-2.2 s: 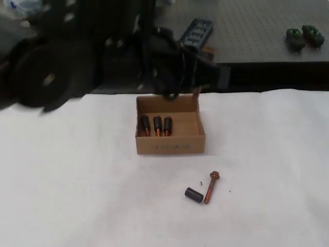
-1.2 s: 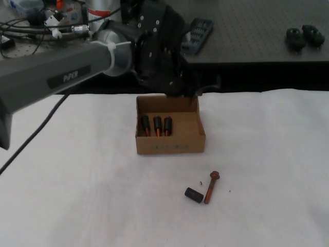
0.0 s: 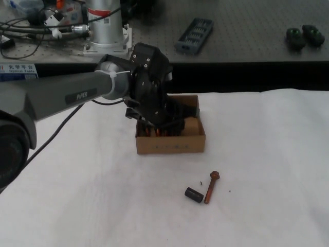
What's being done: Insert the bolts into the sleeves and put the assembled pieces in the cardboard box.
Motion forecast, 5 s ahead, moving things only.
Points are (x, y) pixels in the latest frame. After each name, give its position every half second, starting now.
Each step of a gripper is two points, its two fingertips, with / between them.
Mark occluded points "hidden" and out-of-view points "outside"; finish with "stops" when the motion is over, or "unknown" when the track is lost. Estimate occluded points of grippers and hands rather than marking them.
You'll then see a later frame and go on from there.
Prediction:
copper bolt: (211, 187) (211, 187) (211, 187) (211, 187) (211, 187) (212, 187) (213, 188) (218, 185) (257, 166) (291, 153) hidden
copper bolt with black sleeve: (173, 132) (185, 133) (188, 133) (181, 131) (180, 131) (180, 131) (180, 131) (180, 131) (180, 131) (180, 131) hidden
robot's left gripper: (180, 108)/(179, 117) (181, 100)/(180, 112) (143, 14)/(142, 29) (108, 83)/(106, 97) (90, 103)/(87, 119) (87, 103)/(82, 119) (88, 104)/(82, 119) (115, 121)/(106, 134) (158, 162)/(150, 167) (199, 141)/(192, 144) (203, 156)/(198, 158)
robot's right gripper: outside outside (283, 126)/(284, 125) (238, 137)/(252, 136) (212, 154)/(224, 152) (207, 172)/(220, 175) (210, 186)/(216, 188) (214, 184)/(216, 184) (254, 160)/(257, 160) (326, 135)/outside outside

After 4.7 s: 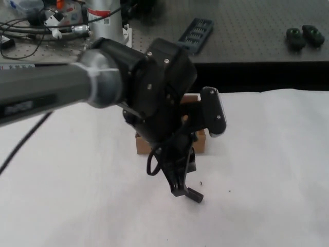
copper bolt: hidden hidden hidden hidden hidden hidden hidden (325, 72) (234, 64) (163, 75) (152, 76)
black sleeve: (194, 195) (194, 195) (194, 195) (194, 195) (194, 195) hidden hidden hidden (166, 138) (156, 135) (154, 134)
robot's left gripper: (203, 149)/(197, 151) (208, 167)/(198, 168) (212, 173)/(195, 174) (210, 179)/(194, 180) (215, 190)/(204, 190) (217, 191)/(208, 193) (225, 124)/(217, 132) (226, 66)/(218, 79) (177, 100)/(176, 115) (148, 85)/(150, 103) (147, 87)/(149, 104)
robot's right gripper: outside outside outside outside outside outside outside outside (234, 42)/(236, 41) (145, 64)/(148, 62) (147, 60)/(150, 58)

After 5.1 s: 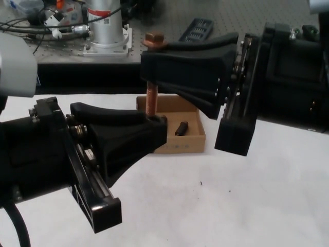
copper bolt: (153, 75) (155, 76) (156, 93) (157, 124) (155, 143) (164, 147) (185, 130) (195, 102) (199, 83) (181, 105) (177, 117)
black sleeve: (154, 134) (154, 134) (155, 137) (155, 153) (155, 149) (166, 143) (186, 127) (196, 97) (200, 78) (182, 100) (178, 113)
robot's left gripper: (147, 87)/(149, 104) (147, 85)/(149, 103) (145, 85)/(147, 103) (152, 112)/(153, 129) (150, 100)/(151, 117) (155, 101)/(156, 118) (211, 81)/(210, 95) (216, 48)/(215, 58) (206, 56)/(206, 64) (185, 89)/(185, 96) (185, 103)/(185, 110)
robot's right gripper: (148, 59)/(150, 57) (149, 61)/(152, 58) (148, 80)/(151, 78) (152, 118)/(154, 115) (151, 137)/(160, 125) (215, 77)/(229, 69) outside outside outside outside outside

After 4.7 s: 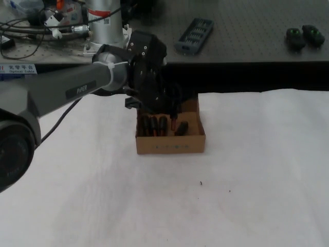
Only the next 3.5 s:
copper bolt: (174, 113) (179, 120) (183, 126) (181, 126) stops
black sleeve: (175, 109) (179, 116) (184, 122) (181, 122) stops
copper bolt with black sleeve: (180, 131) (185, 132) (190, 134) stops
robot's left gripper: (180, 93)/(180, 100) (183, 100)/(183, 109) (181, 99)/(181, 109) outside (118, 6)/(117, 16) (42, 102)/(43, 112) (17, 193)/(18, 201) outside

